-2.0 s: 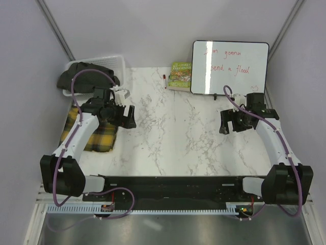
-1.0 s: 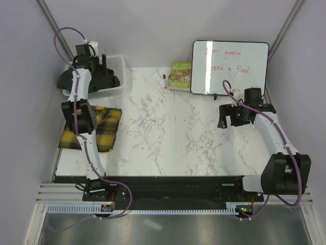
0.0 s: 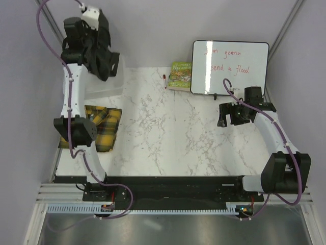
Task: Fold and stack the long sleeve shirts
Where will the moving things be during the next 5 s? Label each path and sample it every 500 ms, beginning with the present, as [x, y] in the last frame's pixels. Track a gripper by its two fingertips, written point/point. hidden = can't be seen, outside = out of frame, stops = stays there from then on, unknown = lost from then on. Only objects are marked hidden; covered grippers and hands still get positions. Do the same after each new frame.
dark pinstriped shirt: [100, 51] [162, 61] [178, 136] [178, 138] [178, 138] [181, 135] [182, 137] [185, 137] [183, 137] [179, 135] [178, 132]
robot's left gripper: [96, 36]/[96, 36] [127, 26]/[134, 30] [128, 116]/[138, 121] [149, 126]/[155, 136] [165, 126]/[169, 137] [157, 125]/[157, 125] [139, 158]/[139, 158] [131, 164]/[131, 164] [146, 137]/[146, 137] [135, 91]/[135, 91] [125, 83]/[125, 83]
robot's right gripper: [218, 124]/[232, 122] [219, 122]/[233, 119] [220, 128]/[233, 121] [206, 144]/[215, 140] [206, 144]/[207, 144] [219, 118]/[219, 118] [228, 100]/[228, 100] [229, 84]/[229, 84] [223, 109]/[235, 101] [205, 158]/[207, 144] [197, 169]/[196, 155]

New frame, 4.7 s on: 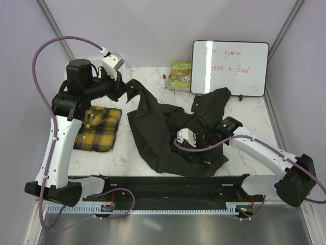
dark pinstriped shirt: [179, 134] [177, 131] [178, 129] [180, 131] [183, 138] [186, 141] [189, 141] [189, 142] stops
robot's left gripper: [130, 87]/[130, 87] [118, 78]/[118, 78] [120, 79]/[120, 79] [139, 98]/[139, 98] [137, 138]/[137, 138] [169, 128]/[169, 128] [145, 159]/[145, 159] [148, 135]/[146, 149] [150, 129]/[147, 136] [150, 123]/[146, 131] [147, 126]/[146, 129]
robot's right gripper: [198, 165]/[197, 151] [203, 170]/[202, 160] [214, 147]/[214, 141] [222, 139]/[226, 129] [211, 147]/[216, 139] [218, 142]/[223, 134] [223, 123]/[230, 114] [214, 153]/[218, 144] [222, 151]/[227, 143] [227, 149]/[231, 141] [227, 149]/[232, 141]

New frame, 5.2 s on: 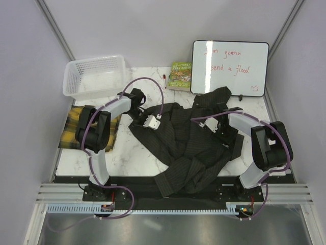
dark pinstriped shirt: [190, 144] [190, 143] [189, 144] [187, 144] [187, 146] [186, 148] [185, 150] [185, 150] [185, 150] [185, 149] [184, 146]
robot's left gripper: [146, 128]/[146, 128] [138, 137]/[138, 137] [134, 159]/[129, 168] [149, 126]/[150, 128] [136, 152]/[136, 152] [139, 110]/[141, 114] [139, 109]/[142, 114] [138, 110]/[141, 115] [140, 112]/[142, 117] [140, 121]/[140, 122] [128, 119]/[128, 119]
robot's right gripper: [228, 148]/[232, 141] [229, 147]/[234, 139] [230, 141]/[235, 133] [226, 138]/[231, 132] [232, 145]/[234, 140] [229, 123]/[234, 118] [225, 105]/[233, 102] [220, 105]/[228, 104] [219, 106]/[222, 106] [222, 98]/[222, 98] [234, 92]/[234, 92]

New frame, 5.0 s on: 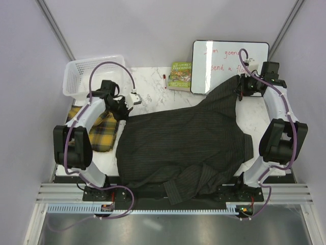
dark pinstriped shirt: [184, 145] [184, 145] [184, 145] [184, 144] [184, 141] [183, 137] [183, 138] [183, 145] [182, 151] stops
robot's left gripper: [128, 119]/[128, 119] [121, 103]/[125, 107] [131, 107]/[135, 113] [134, 111]/[134, 111] [133, 109]/[133, 109] [129, 100]/[129, 100] [130, 103]/[130, 103] [127, 116]/[127, 116] [125, 129]/[125, 129] [125, 136]/[126, 139] [134, 129]/[134, 132]
robot's right gripper: [234, 92]/[234, 92] [230, 97]/[230, 97] [226, 92]/[226, 92] [224, 91]/[224, 91] [226, 86]/[226, 86] [228, 81]/[228, 81] [226, 88]/[226, 88] [229, 102]/[229, 102] [228, 124]/[228, 124] [228, 135]/[232, 130] [226, 129]/[230, 126]

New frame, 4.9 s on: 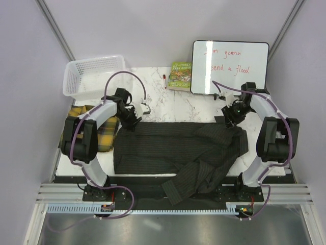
robot's left gripper: [133, 128]/[134, 130] [144, 133]/[145, 135] [143, 129]/[146, 134] [143, 124]/[146, 131] [143, 118]/[148, 127] [154, 105]/[159, 124] [178, 121]/[176, 142] [187, 126]/[183, 136] [193, 150]/[191, 152] [188, 157]/[185, 159] [184, 154]/[179, 156]
robot's right gripper: [226, 128]/[229, 125] [232, 125]/[236, 123] [230, 116]/[238, 114] [232, 118]/[239, 117] [231, 106]/[231, 106] [221, 119]/[221, 119] [215, 124]/[215, 124] [204, 135]/[204, 135] [190, 136]/[190, 136] [182, 142]/[182, 142] [180, 146]/[180, 146]

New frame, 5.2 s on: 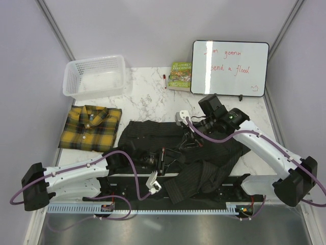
dark pinstriped shirt: [185, 152] [185, 152] [185, 152] [185, 152] [185, 152] [185, 152] [185, 149] [185, 138] stops
robot's left gripper: [181, 155]/[180, 155] [188, 166]/[188, 166] [193, 150]/[193, 150] [169, 116]/[169, 116] [148, 128]/[148, 128] [137, 127]/[142, 129] [134, 131]/[138, 133] [134, 116]/[137, 116] [132, 115]/[139, 120] [172, 170]/[167, 184] [185, 186]/[176, 198]
robot's right gripper: [179, 147]/[179, 147] [189, 127]/[191, 118] [198, 126]/[201, 122] [201, 130]/[207, 121] [207, 133]/[213, 125] [215, 137]/[220, 131] [223, 136]/[227, 132] [220, 117]/[225, 112] [222, 132]/[227, 120] [226, 154]/[229, 148] [225, 151]/[228, 147]

